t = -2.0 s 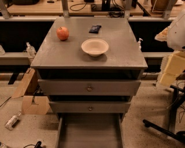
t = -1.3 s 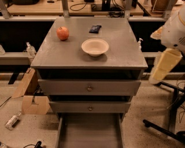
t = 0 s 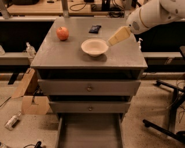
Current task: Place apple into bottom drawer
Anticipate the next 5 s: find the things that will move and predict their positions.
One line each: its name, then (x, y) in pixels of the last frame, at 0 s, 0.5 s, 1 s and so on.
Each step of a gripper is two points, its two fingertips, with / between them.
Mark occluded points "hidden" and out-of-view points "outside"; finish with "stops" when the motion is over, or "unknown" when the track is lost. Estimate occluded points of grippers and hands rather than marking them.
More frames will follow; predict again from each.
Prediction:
robot gripper: (108, 44)/(120, 30) (103, 43)/(114, 30) (94, 42)/(104, 31) (81, 41)/(92, 31) (69, 40)/(79, 31) (63, 40)/(73, 30) (58, 37)/(67, 28) (57, 38)/(65, 28) (55, 38)/(64, 29) (55, 36)/(62, 28) (56, 35)/(62, 28)

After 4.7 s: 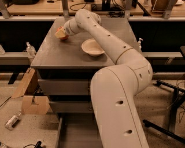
red apple: (63, 33) (63, 33) (63, 32) (64, 28) (66, 21) hidden hidden (98, 26) (99, 31) (91, 44) (94, 64)
robot gripper: (56, 35)/(62, 28) (56, 35)/(62, 28) (55, 34)/(62, 26) (57, 31)/(63, 23) (58, 24)/(66, 14) (68, 6)/(79, 4) (77, 15)/(96, 7) (83, 31)/(109, 16) (84, 36)/(109, 21) (78, 48)/(100, 35) (82, 68)/(101, 56)

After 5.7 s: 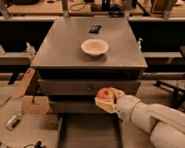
red apple: (106, 97) (105, 98) (104, 99) (99, 104) (96, 113) (97, 121) (96, 124) (93, 126) (88, 129) (86, 133) (85, 136)
robot gripper: (96, 99)/(111, 89) (95, 101)/(109, 90) (95, 102)/(108, 92) (91, 108)/(102, 98) (90, 118)/(99, 106) (90, 125)/(99, 114) (90, 128)/(99, 118) (87, 130)/(96, 119) (83, 133)/(90, 123) (81, 136)/(88, 128) (80, 139)/(88, 130)

